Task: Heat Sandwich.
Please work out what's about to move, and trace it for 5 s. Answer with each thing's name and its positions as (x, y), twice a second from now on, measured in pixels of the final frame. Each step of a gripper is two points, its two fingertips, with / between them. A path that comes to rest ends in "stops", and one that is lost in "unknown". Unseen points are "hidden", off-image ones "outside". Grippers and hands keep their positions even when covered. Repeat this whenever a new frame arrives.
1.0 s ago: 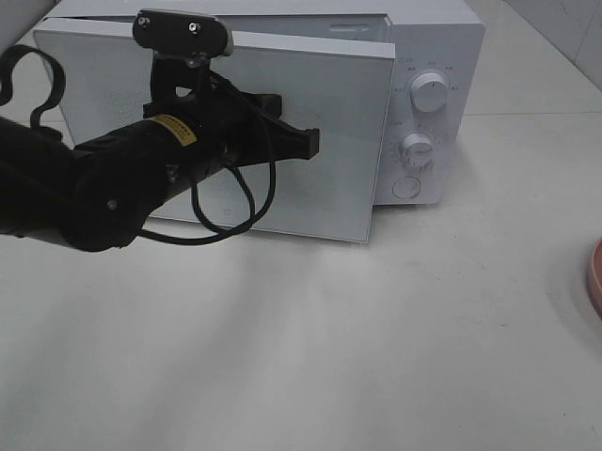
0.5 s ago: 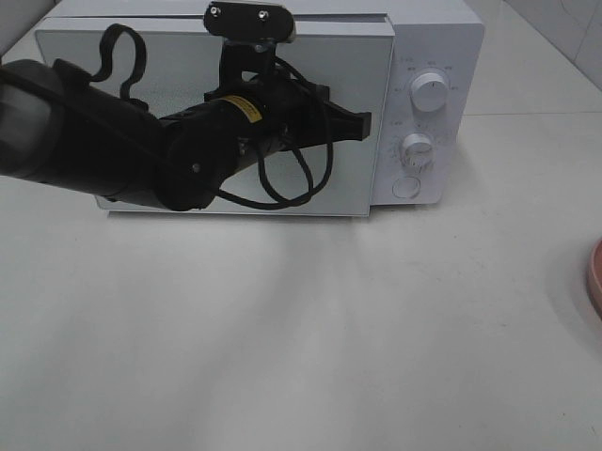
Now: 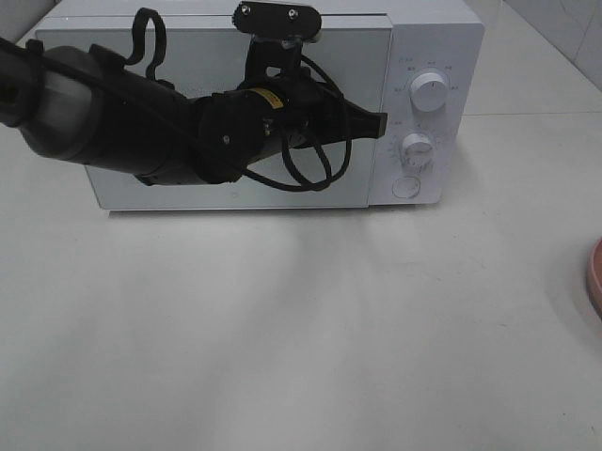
black robot gripper: (328, 92)/(337, 96) (327, 92)/(335, 96) (326, 92)/(334, 96) (293, 90)/(302, 94) (265, 130)/(273, 135) (237, 169)/(245, 177) outside outside outside outside outside

